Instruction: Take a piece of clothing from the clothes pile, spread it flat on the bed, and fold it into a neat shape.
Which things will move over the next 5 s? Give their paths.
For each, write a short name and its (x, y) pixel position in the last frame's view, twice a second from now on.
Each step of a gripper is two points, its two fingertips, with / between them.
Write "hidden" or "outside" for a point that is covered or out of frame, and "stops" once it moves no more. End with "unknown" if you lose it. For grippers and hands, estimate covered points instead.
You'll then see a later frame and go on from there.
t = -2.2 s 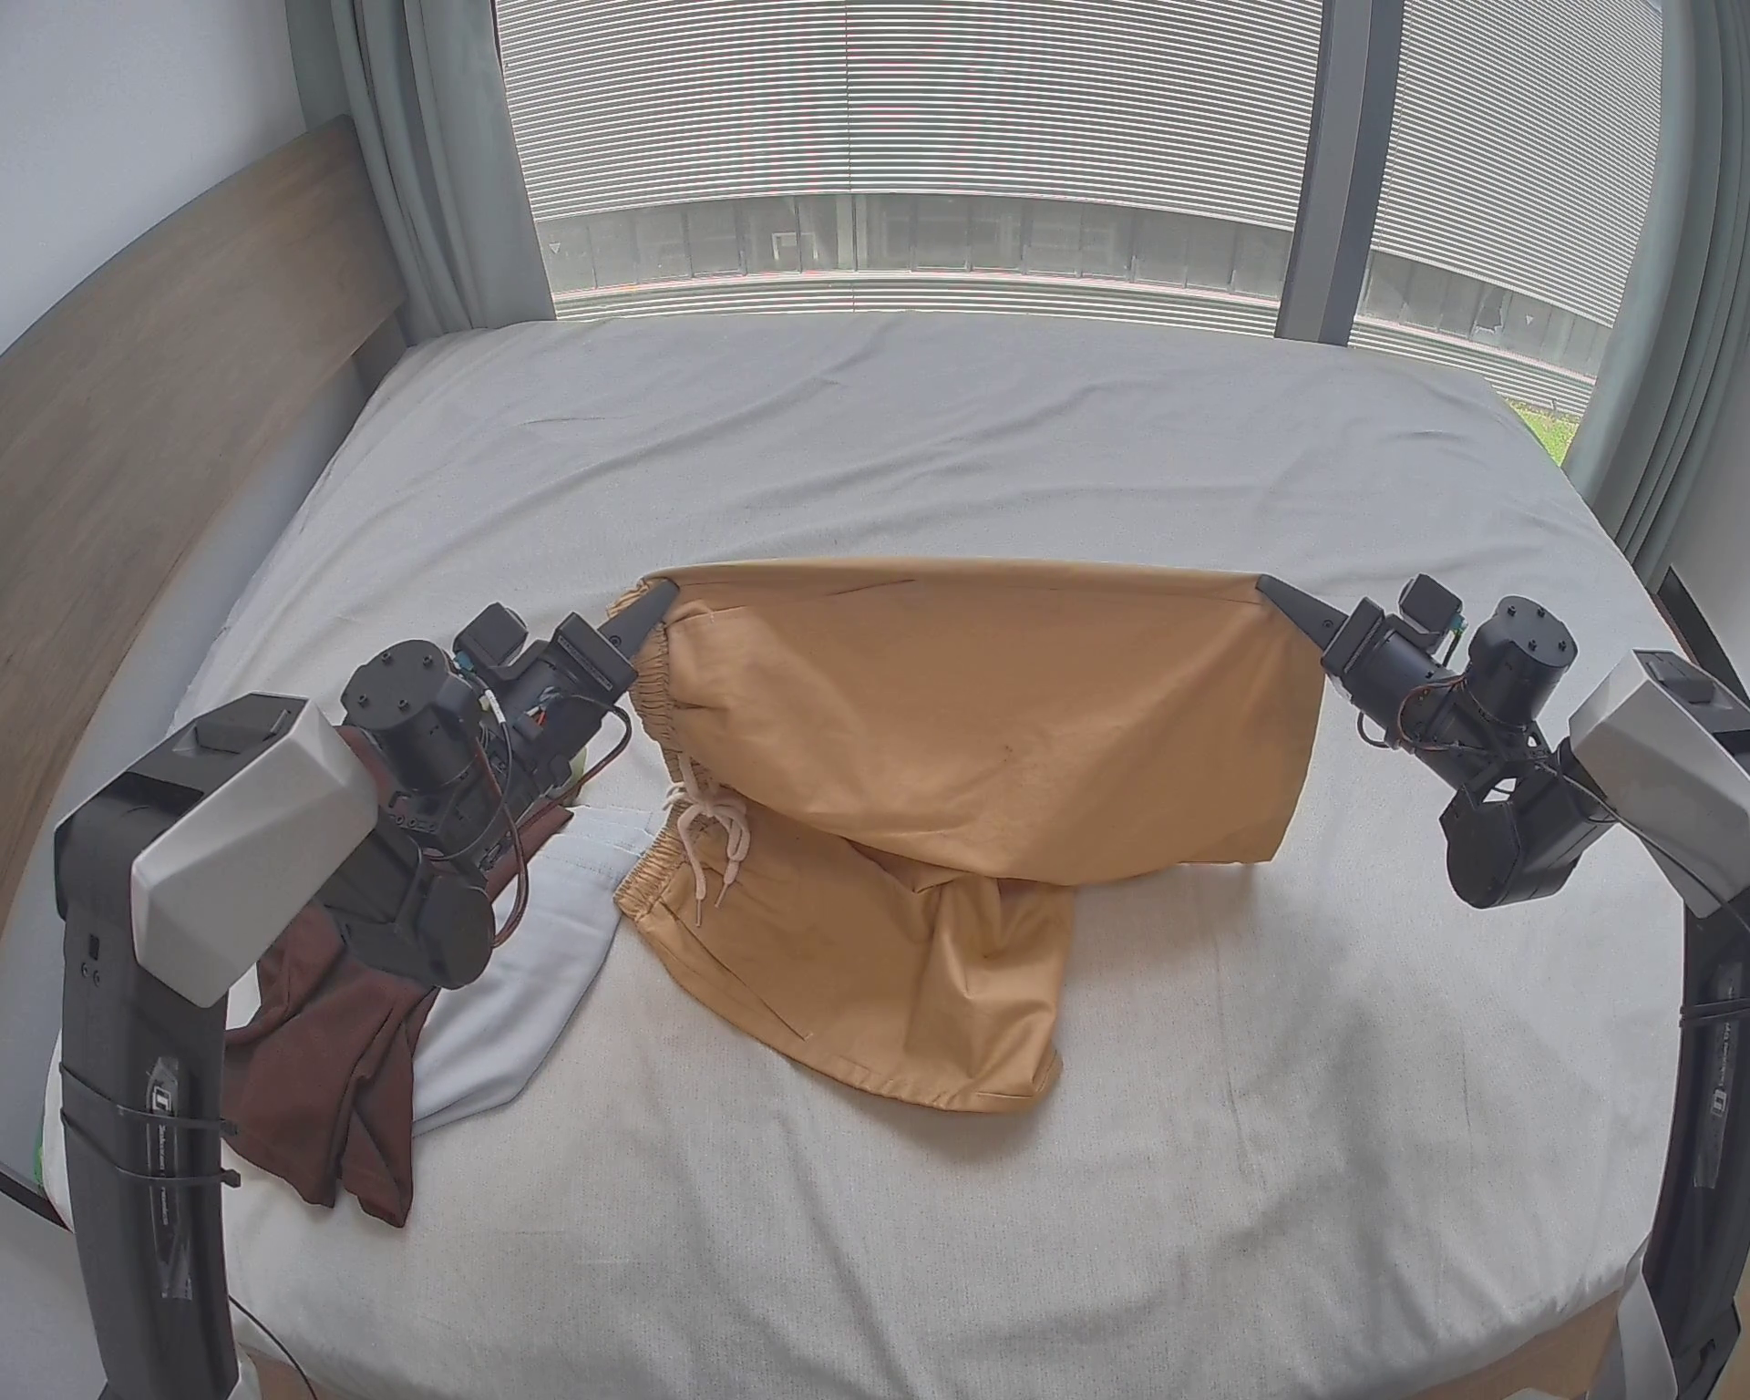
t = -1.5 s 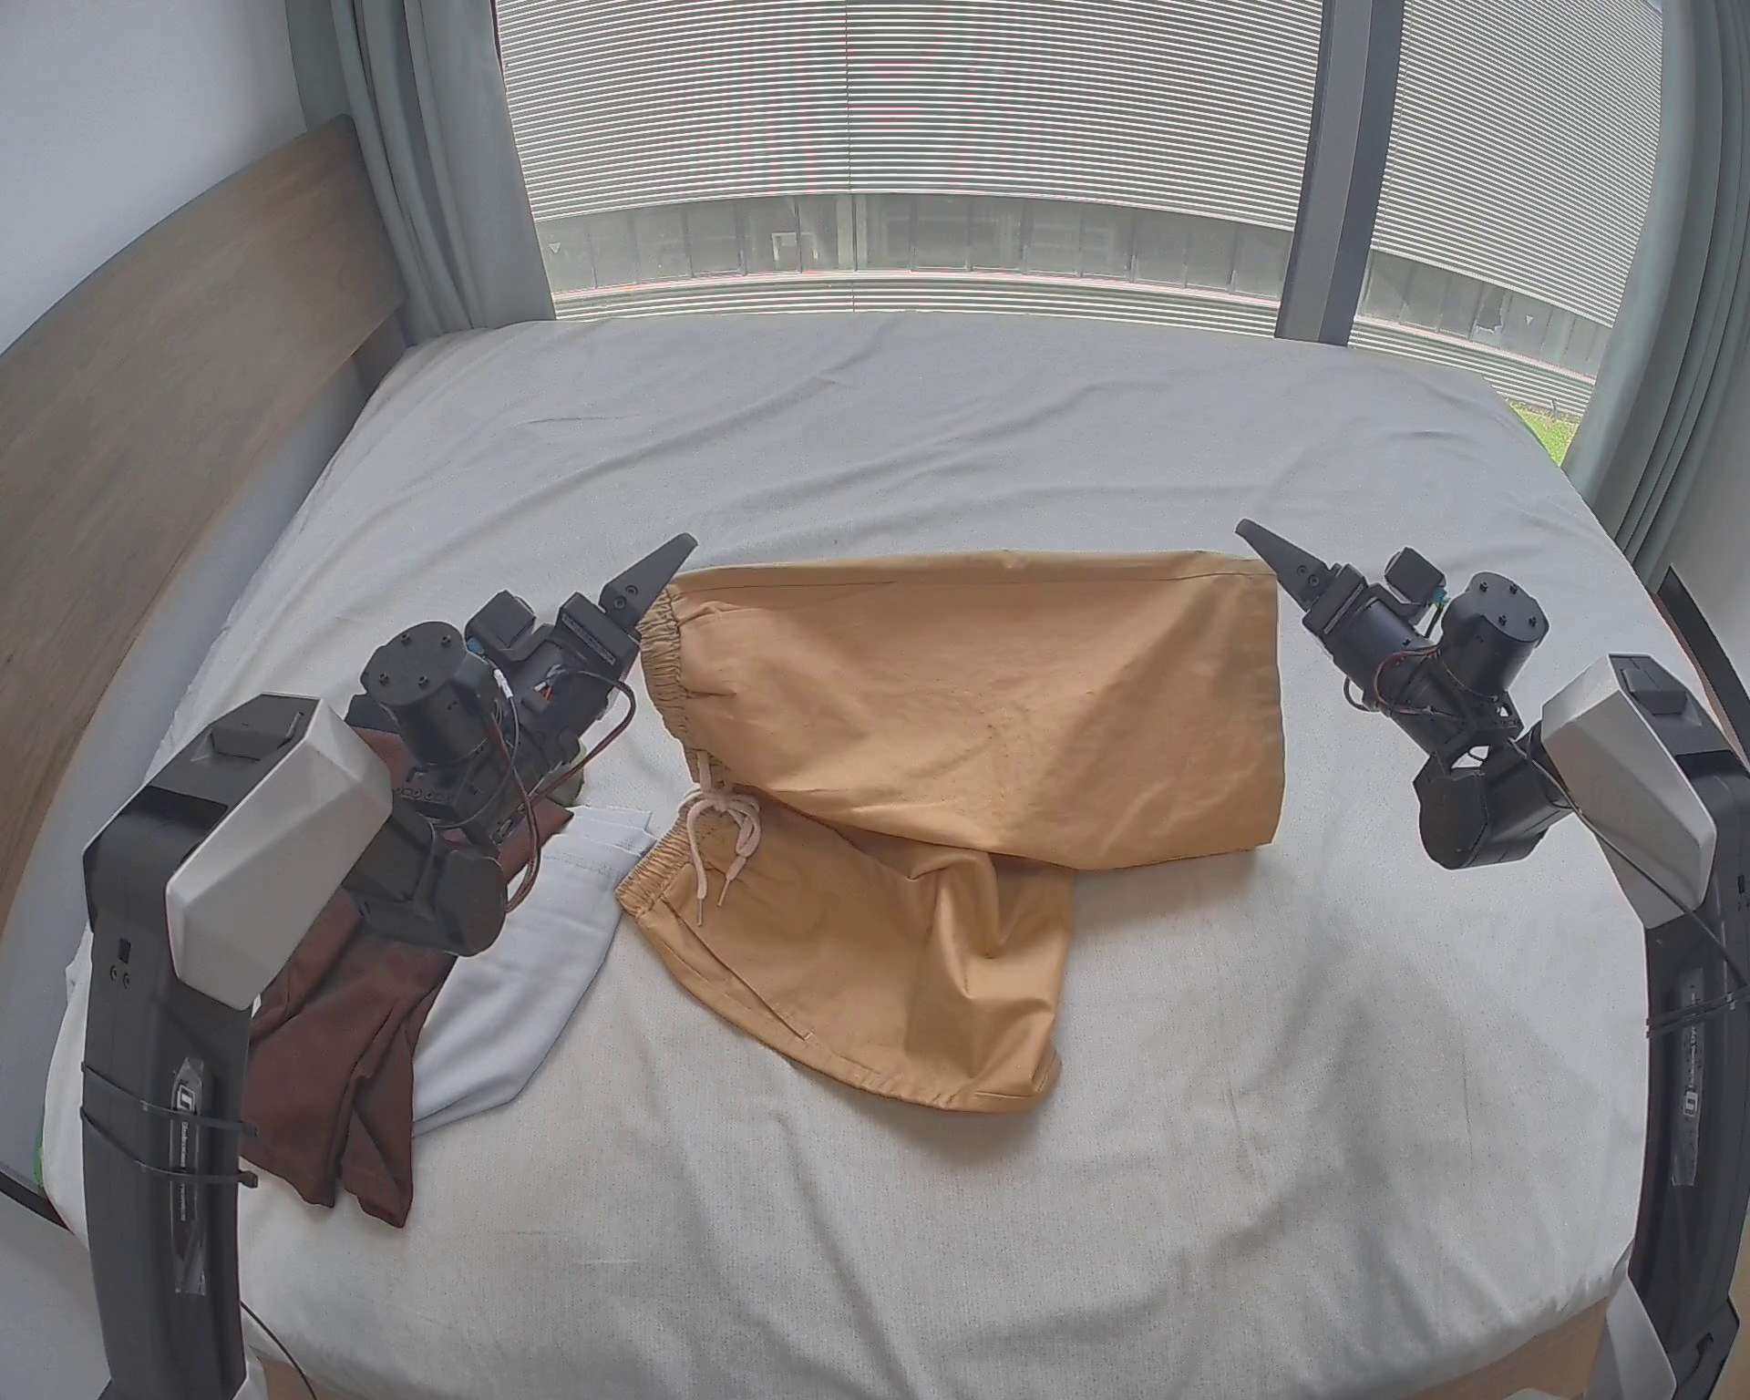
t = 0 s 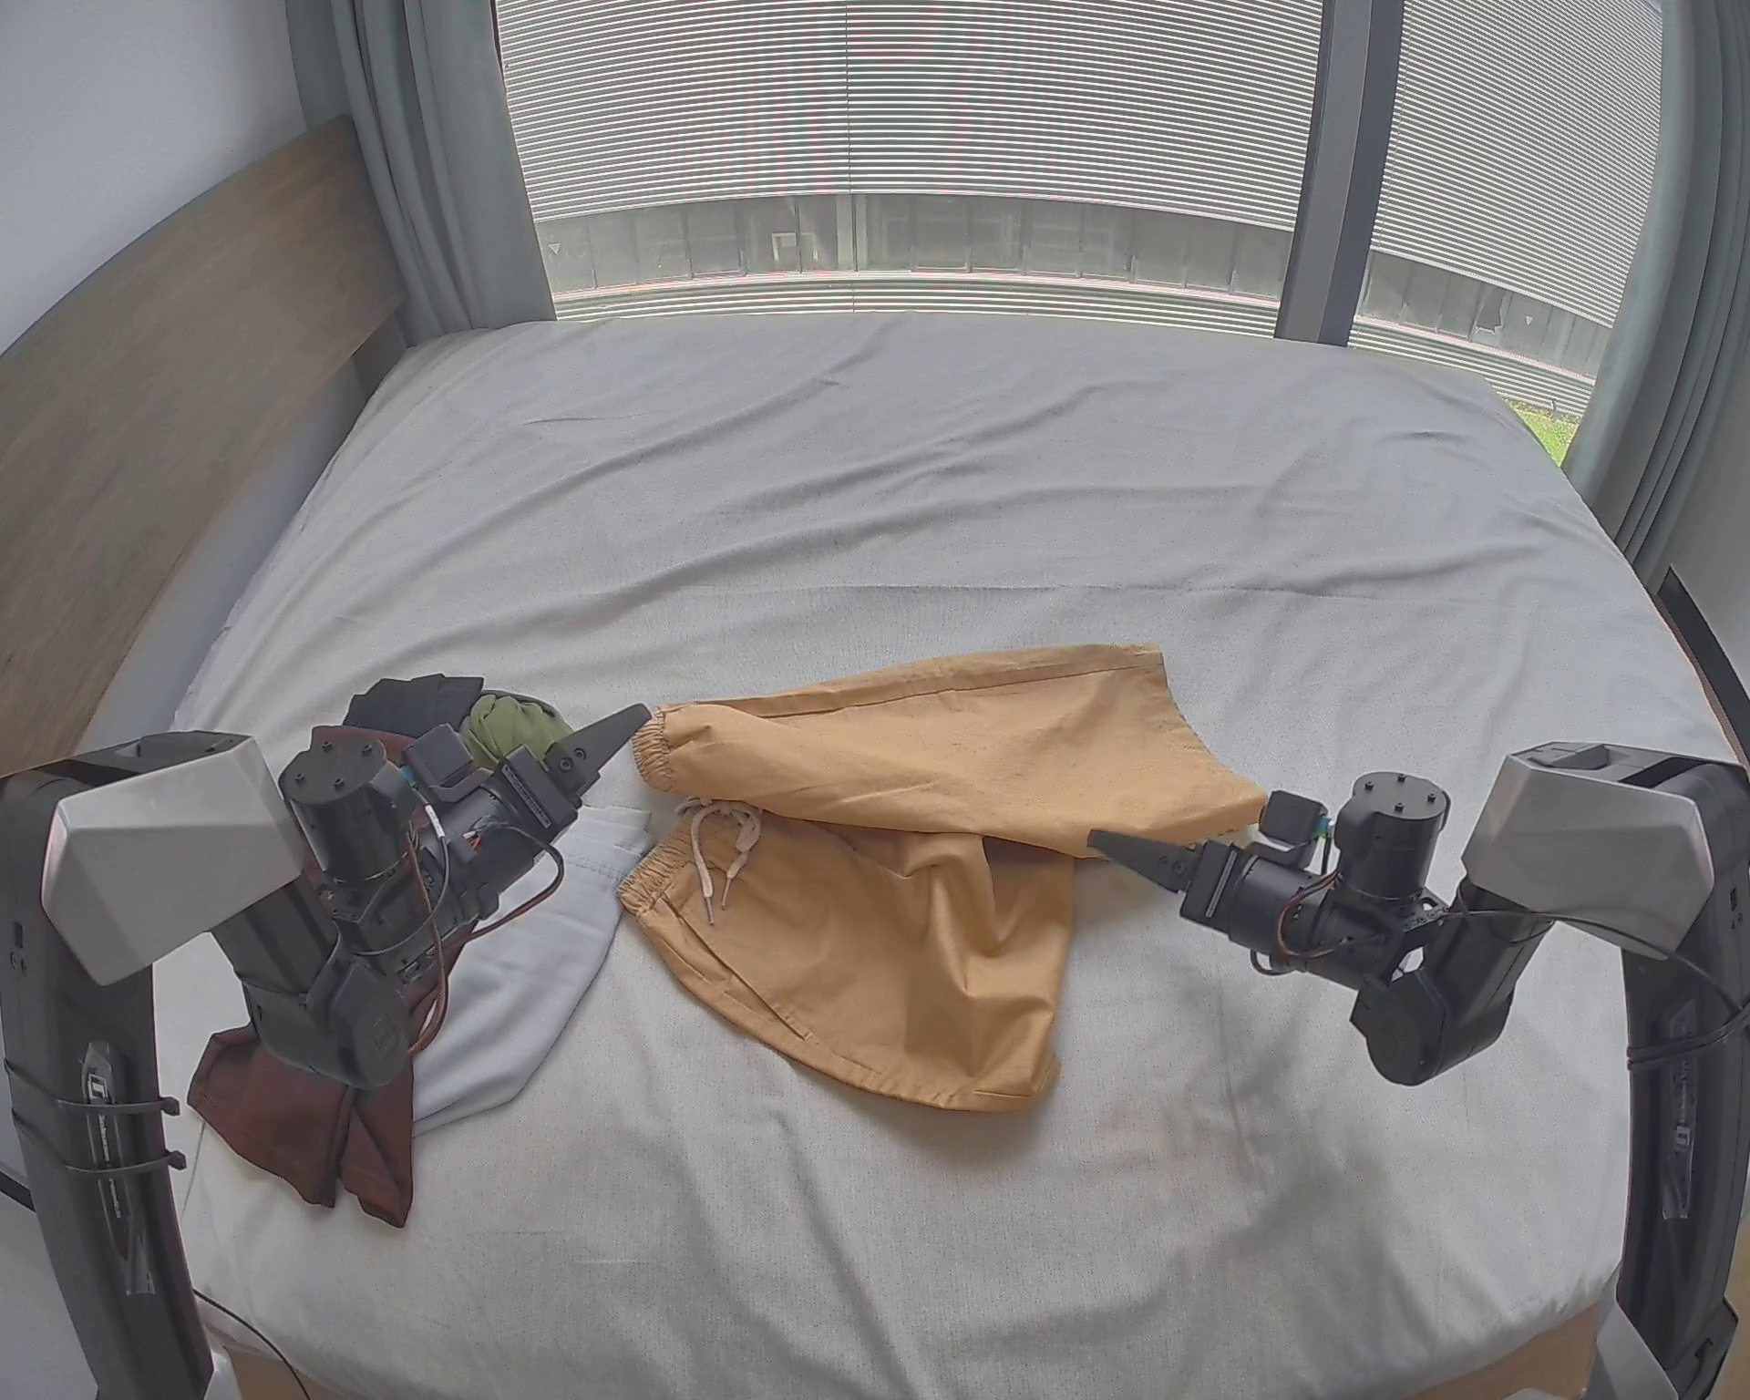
robot's left gripper: (592, 769)/(641, 714) (592, 782)/(643, 728) (592, 798)/(644, 745) (592, 801)/(644, 748) (592, 803)/(644, 750) (592, 804)/(644, 751) (593, 805)/(645, 752) (595, 811)/(647, 759) stops
robot's right gripper: (1098, 830)/(1153, 855) (1052, 900)/(1110, 935) (1018, 900)/(1076, 943) (1023, 926)/(1041, 942) (1038, 945)/(1041, 947) (1066, 951)/(1069, 953) (1020, 881)/(1022, 883) (920, 890)/(923, 891) (870, 938)/(889, 944) (871, 947)/(950, 964) (979, 978)/(1060, 984)

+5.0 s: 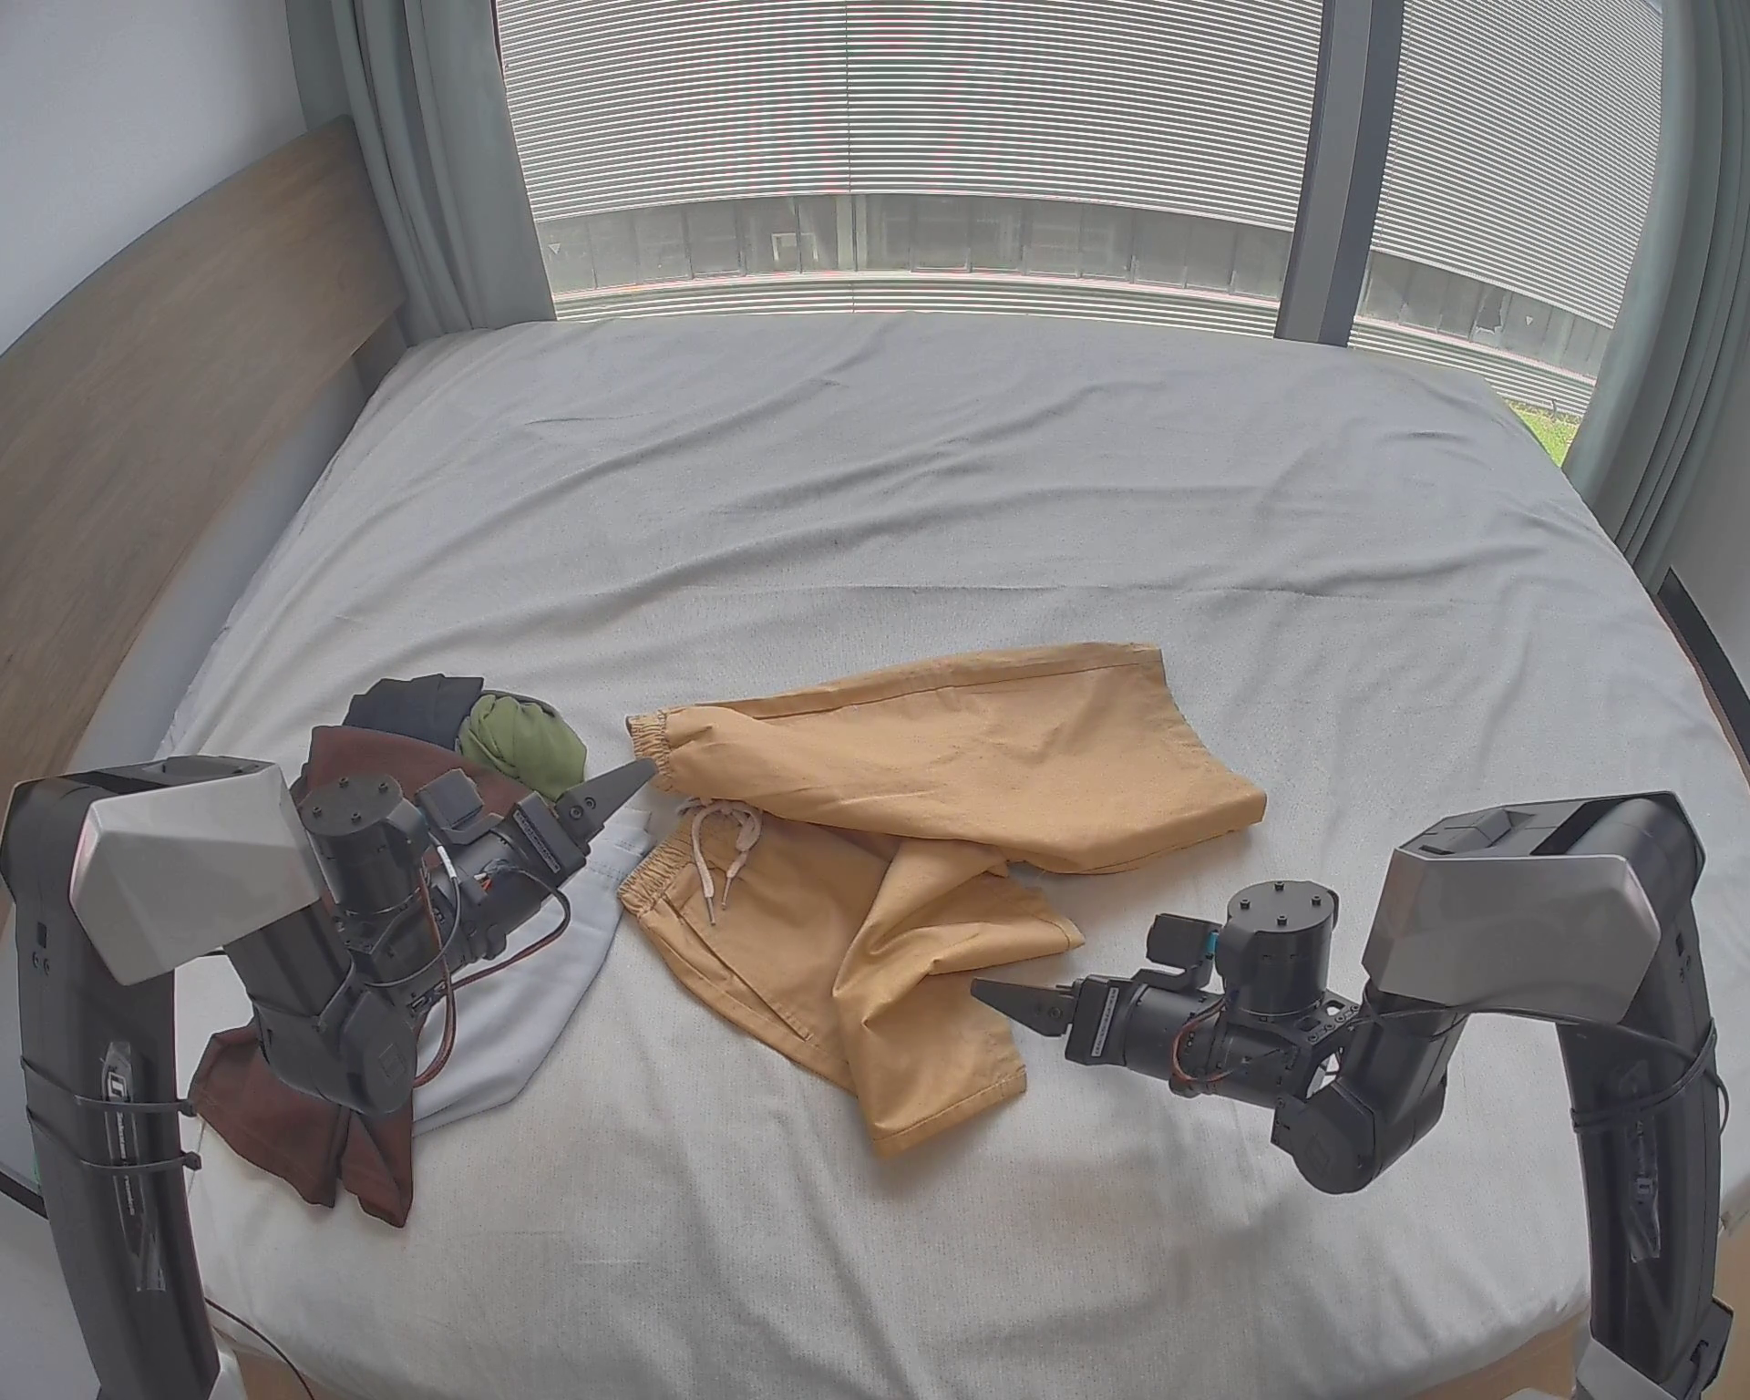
tan drawstring shorts: (922, 845) (922, 845) (922, 845) (928, 850) (939, 858) (950, 865) (960, 871) (963, 872) (964, 872) (965, 872) (957, 889)
robot's left gripper: (597, 819)/(649, 767) (599, 820)/(651, 768) (599, 820)/(651, 768) (602, 823)/(655, 771) (603, 823)/(656, 771) (603, 824)/(656, 772) (602, 835)/(655, 783) (613, 905)/(674, 861) (620, 899)/(682, 854) (653, 868)/(657, 865) (625, 938)/(630, 936)
robot's right gripper: (979, 978)/(1060, 984) (940, 1002)/(1022, 1006) (922, 984)/(988, 989) (992, 982)/(996, 983) (1109, 952)/(1113, 953) (1238, 910)/(1241, 911) (1216, 988)/(1219, 989) (1216, 1006)/(1219, 1007) (1214, 1002)/(1218, 1003) (1220, 1005)/(1224, 1006) (1225, 1024)/(1228, 1025)

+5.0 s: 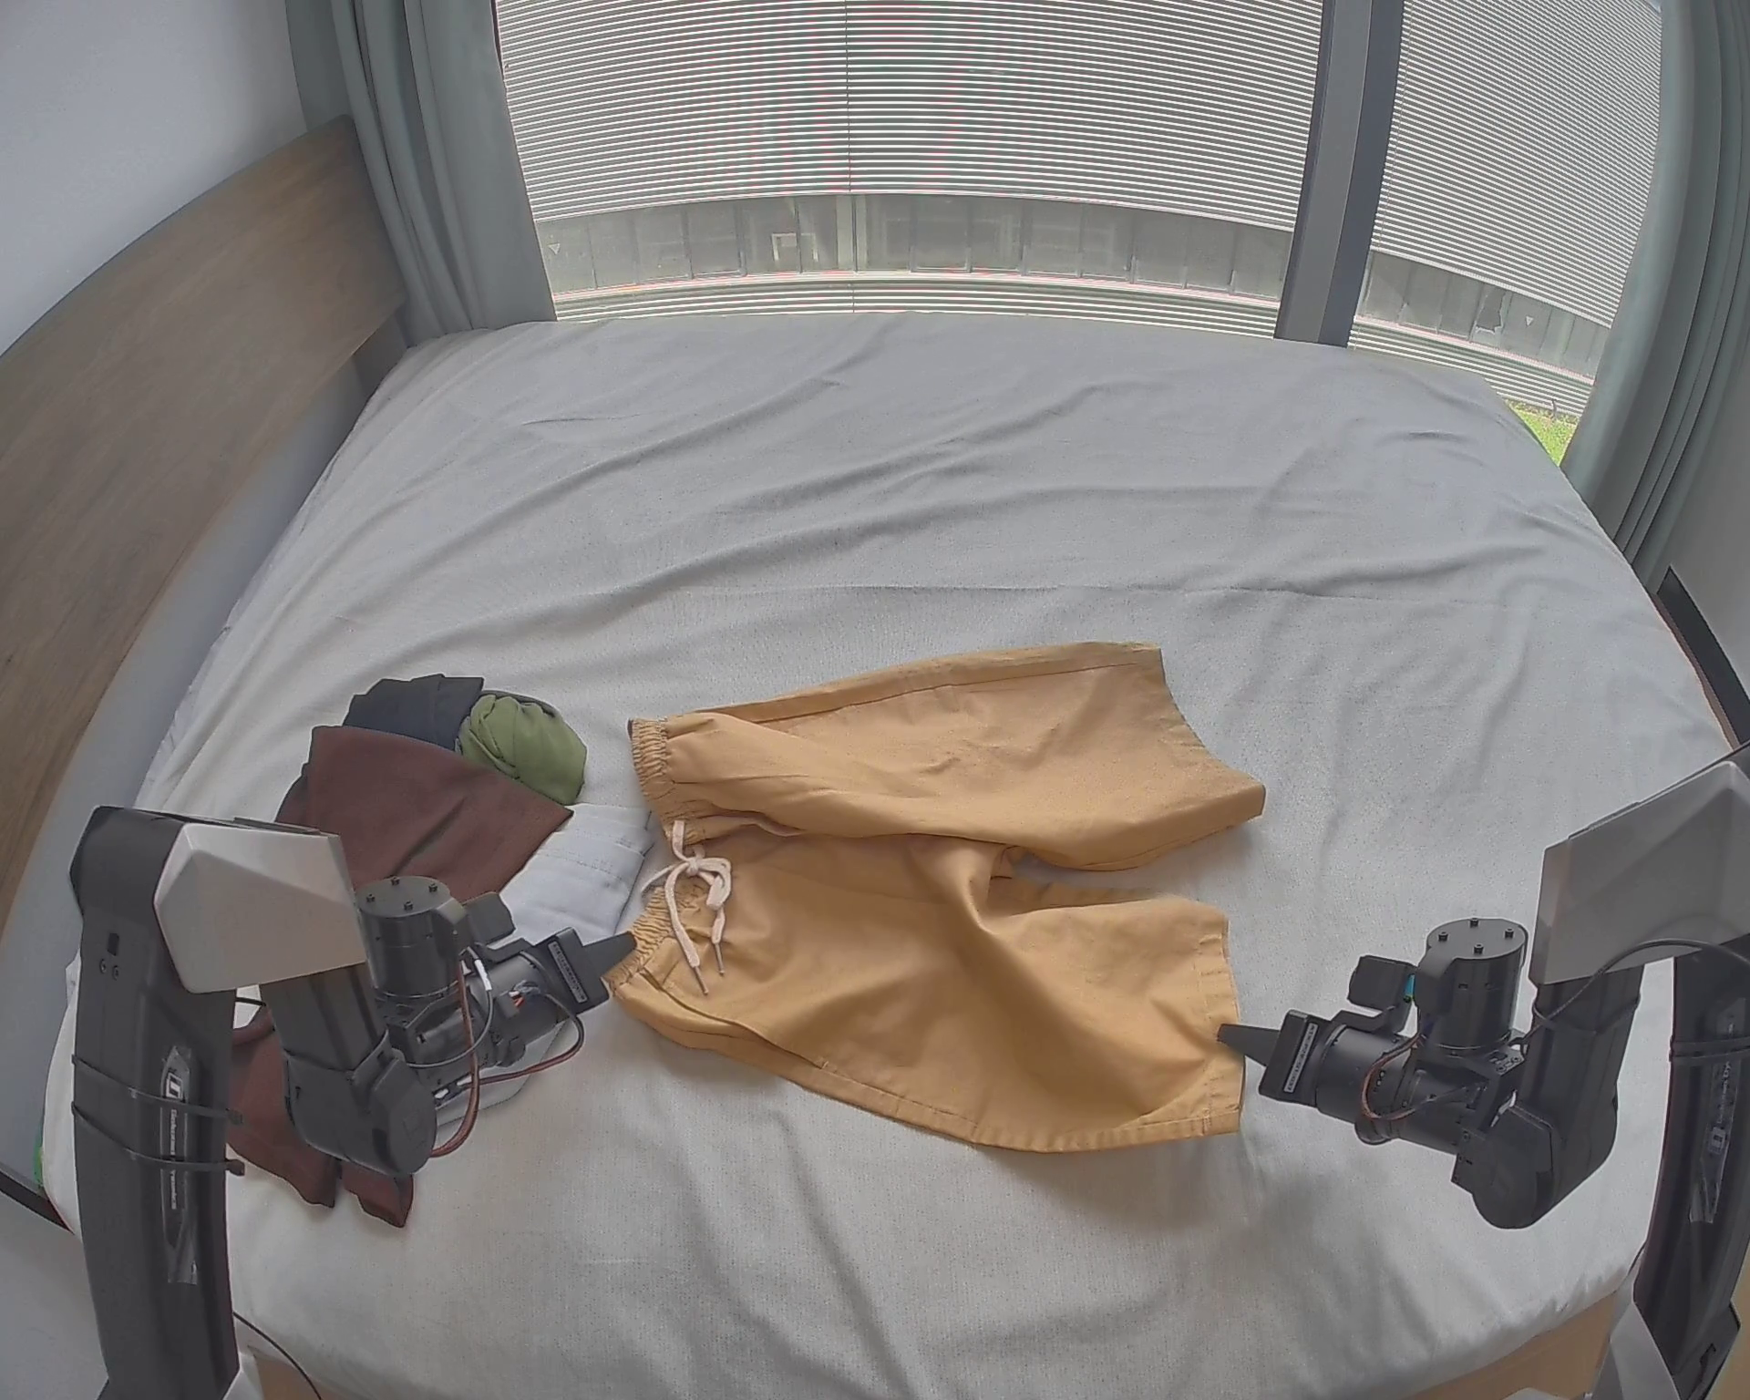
tan drawstring shorts: (957, 889) (941, 919) (935, 941) (936, 947) (937, 952) (938, 957) (938, 955) (938, 948) stops
robot's left gripper: (625, 938)/(630, 936) (572, 982)/(577, 980) (559, 1025)/(565, 1023) (521, 1034)/(600, 1021) (521, 1027)/(600, 1014) (522, 1028)/(601, 1015) (525, 1034)/(604, 1021) (530, 1047)/(609, 1034) (533, 1054)/(612, 1041) (537, 1063)/(616, 1051) (538, 1075)/(618, 1063)
robot's right gripper: (1225, 1024)/(1228, 1025) (1238, 1074)/(1243, 1074) (1245, 1111)/(1249, 1111) (1219, 1065)/(1289, 1072) (1199, 926)/(1275, 943) (1173, 925)/(1248, 943) (1206, 939)/(1210, 940) (1249, 901)/(1253, 902) (1266, 879)/(1270, 880) (1266, 869)/(1270, 870) (1264, 839)/(1335, 870)

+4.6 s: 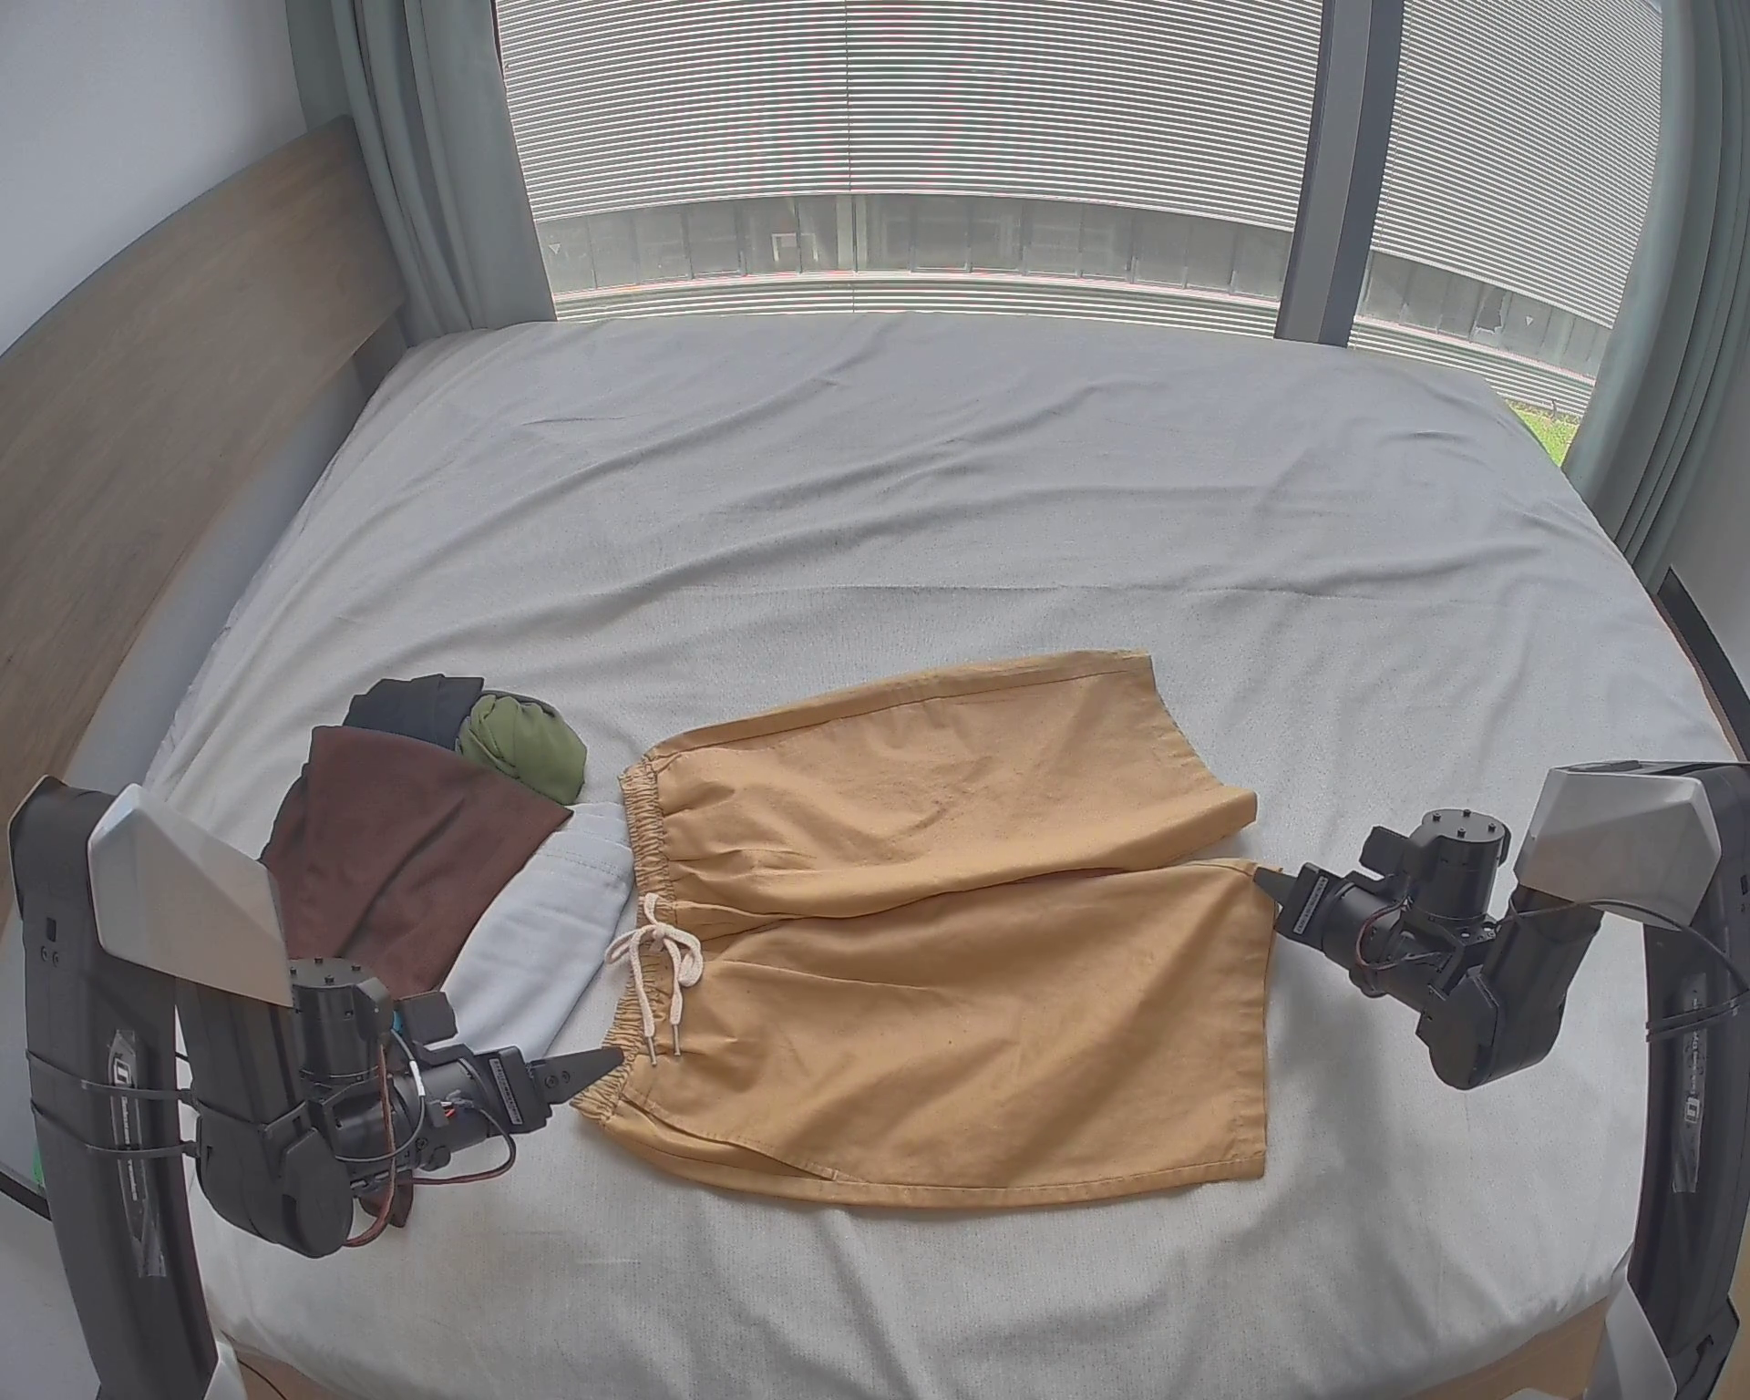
robot's left gripper: (537, 1064)/(616, 1052) (539, 1077)/(619, 1065) (563, 1106)/(641, 1089) (576, 1102)/(654, 1085) (610, 1090)/(617, 1088) (611, 1093)/(617, 1092) (611, 1094)/(617, 1092) (611, 1095)/(617, 1093) (611, 1095)/(617, 1094) (608, 1105)/(614, 1103) (594, 1132)/(601, 1131)
robot's right gripper: (1264, 868)/(1270, 871) (1270, 854)/(1341, 883) (1283, 912)/(1363, 921) (1285, 911)/(1365, 921) (1278, 946)/(1358, 951) (1225, 1111)/(1308, 1101) (1193, 1161)/(1277, 1153) (1172, 1163)/(1256, 1159) (1216, 1155)/(1222, 1155) (1222, 1158)/(1228, 1158) (1264, 1172)/(1271, 1171)

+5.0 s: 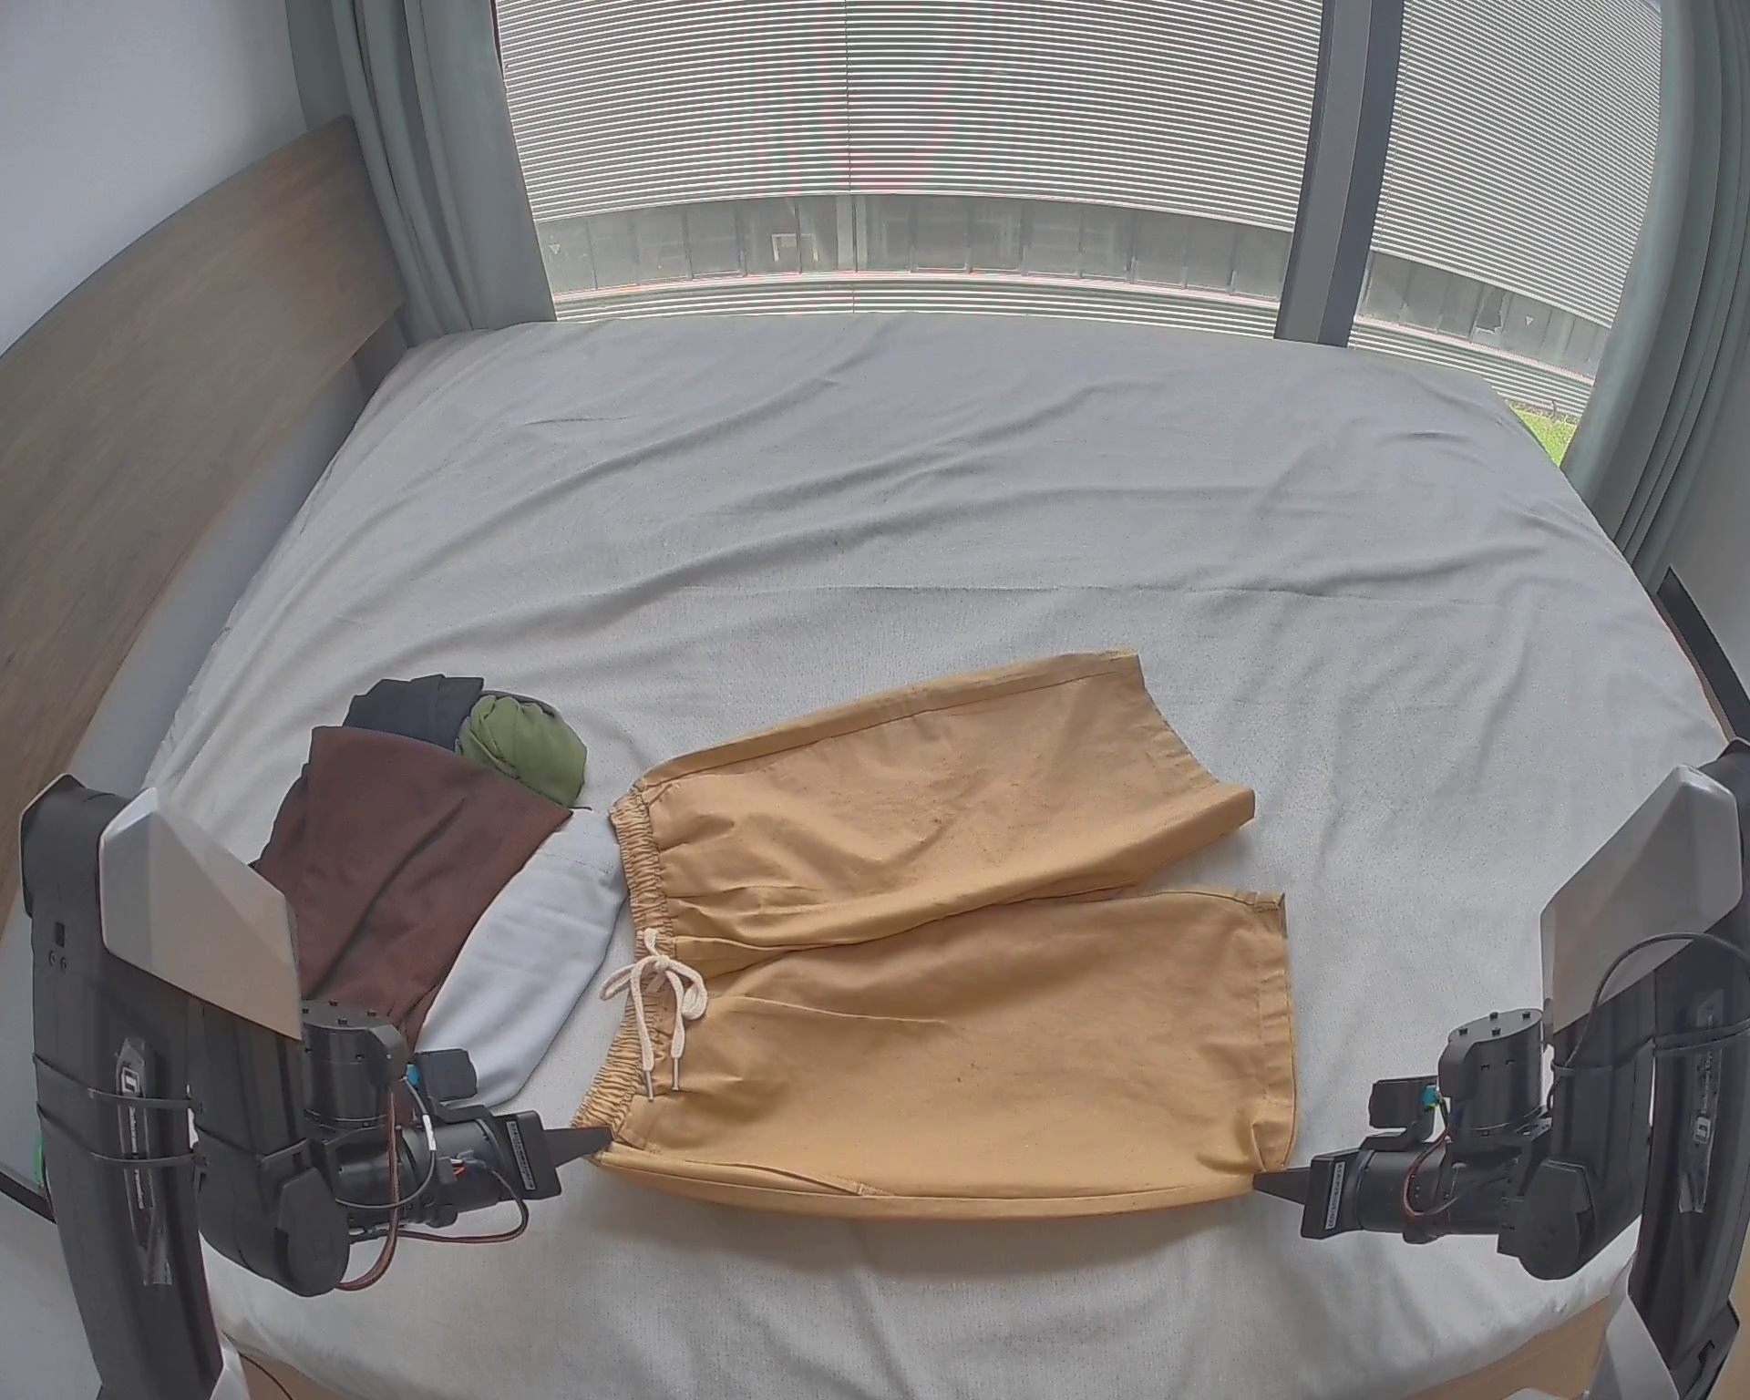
tan drawstring shorts: (951, 954) (949, 962) (954, 932) (954, 891) (951, 872) (951, 845) (955, 831) (958, 819) (960, 812) (960, 804) (957, 796)
robot's left gripper: (594, 1132)/(601, 1131) (591, 1154)/(597, 1154) (622, 1089)/(628, 1089) (629, 985)/(635, 984) (623, 929)/(628, 926) (614, 891)/(620, 888) (603, 869)/(609, 864) (614, 851)/(619, 847) (615, 849)/(620, 844) (612, 839)/(616, 834) (612, 788)/(617, 783)
robot's right gripper: (1264, 1172)/(1271, 1171) (1274, 1173)/(1281, 1172) (1283, 1082)/(1289, 1082) (1303, 943)/(1308, 943) (1294, 875)/(1299, 876) (1284, 774)/(1290, 776) (1280, 702)/(1285, 704) (1265, 633)/(1271, 636) (1228, 612)/(1234, 614) (1222, 593)/(1228, 596) (1179, 603)/(1184, 605)

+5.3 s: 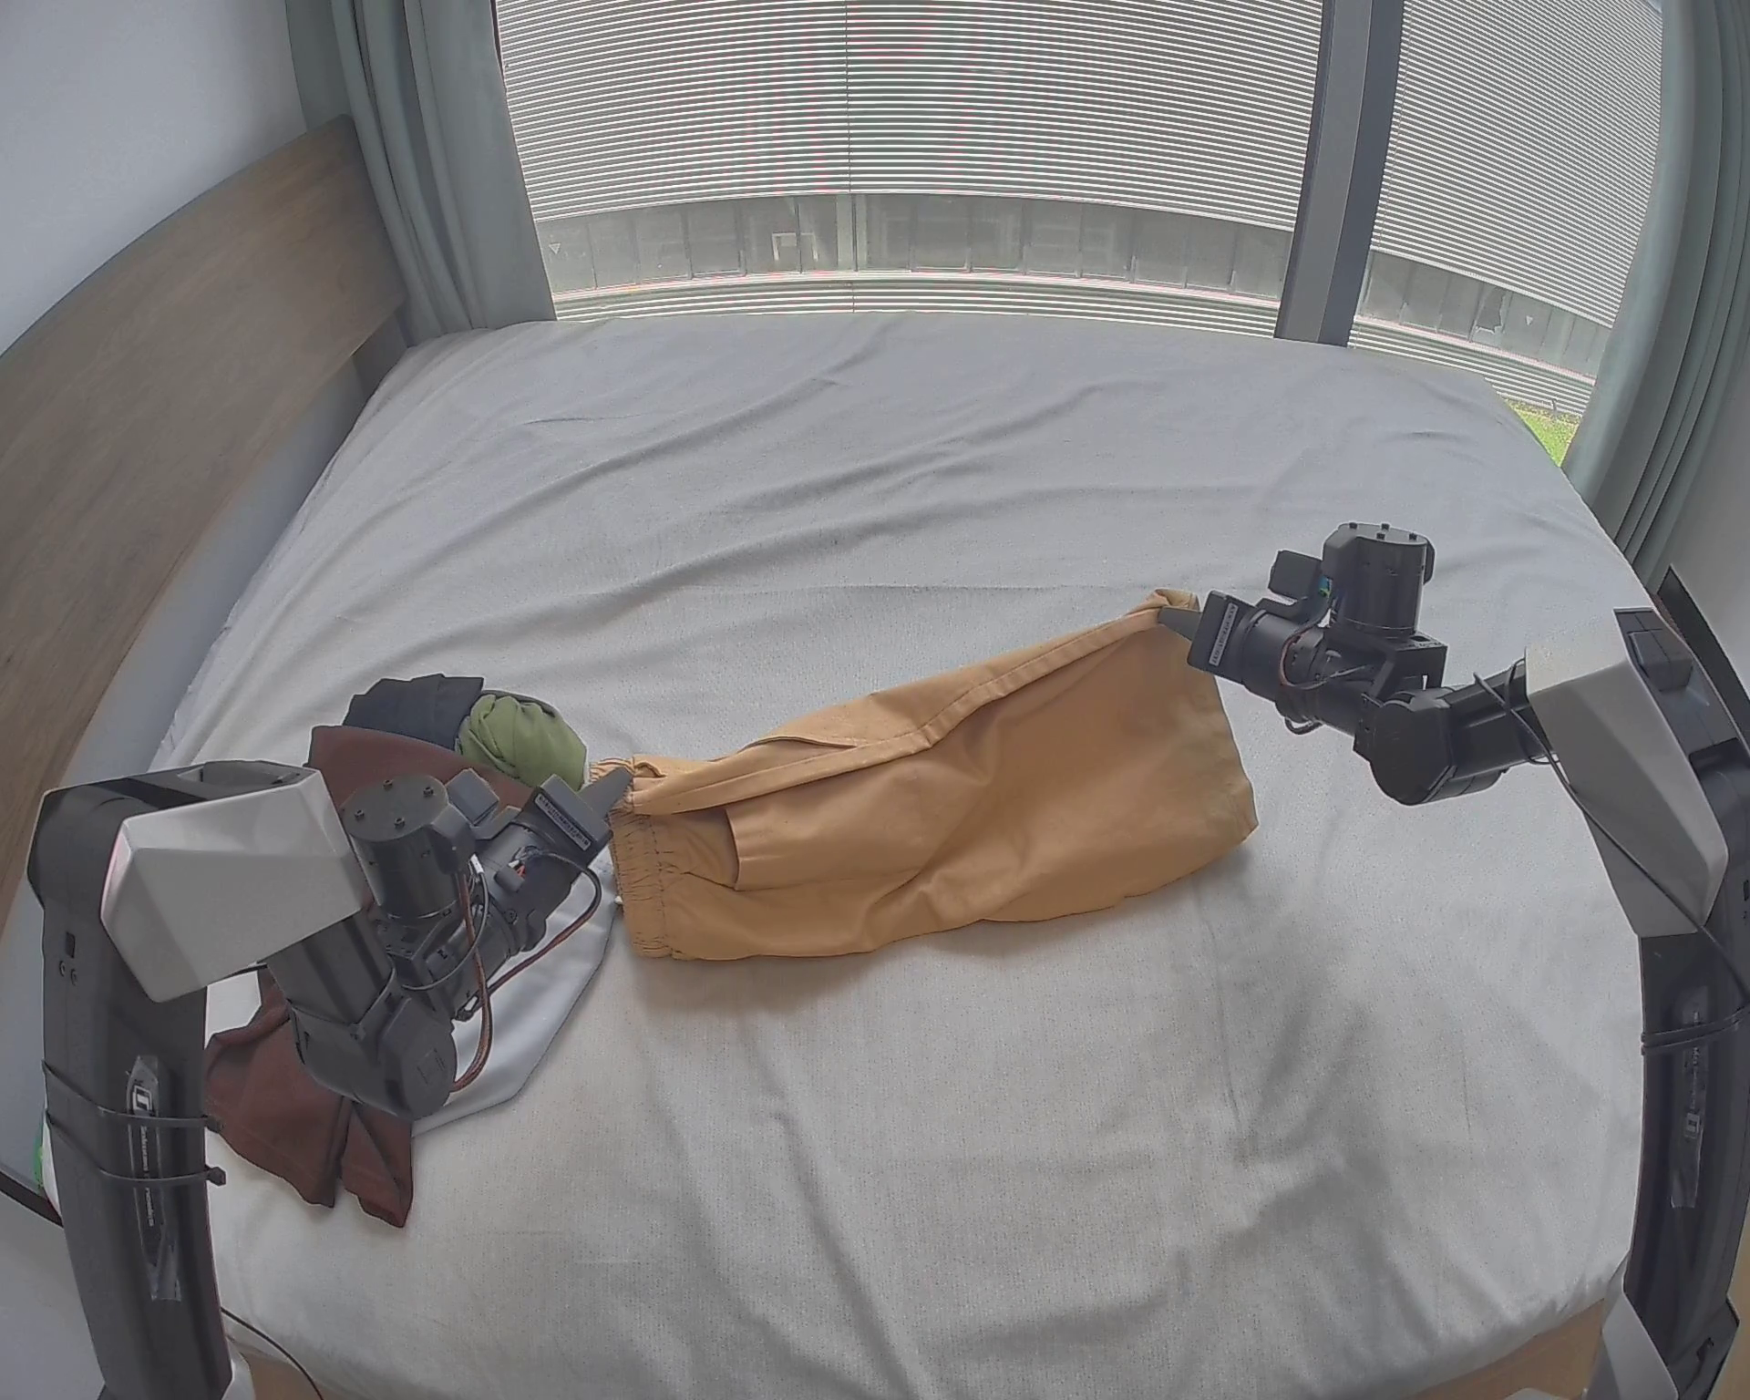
robot's left gripper: (619, 779)/(624, 773) (616, 785)/(626, 773) (553, 804)/(605, 734) (565, 837)/(618, 767) (563, 844)/(628, 789) (566, 860)/(632, 806) (567, 870)/(634, 818) (567, 872)/(633, 819) stops
robot's right gripper: (1167, 612)/(1173, 615) (1157, 601)/(1163, 604) (1117, 533)/(1195, 563) (1135, 620)/(1216, 653) (1186, 732)/(1256, 772) (1184, 802)/(1254, 842) (1160, 823)/(1225, 869) (1104, 818)/(1173, 863) (1045, 800)/(1116, 841) (1054, 818)/(1082, 834) (1081, 855)/(1090, 858)

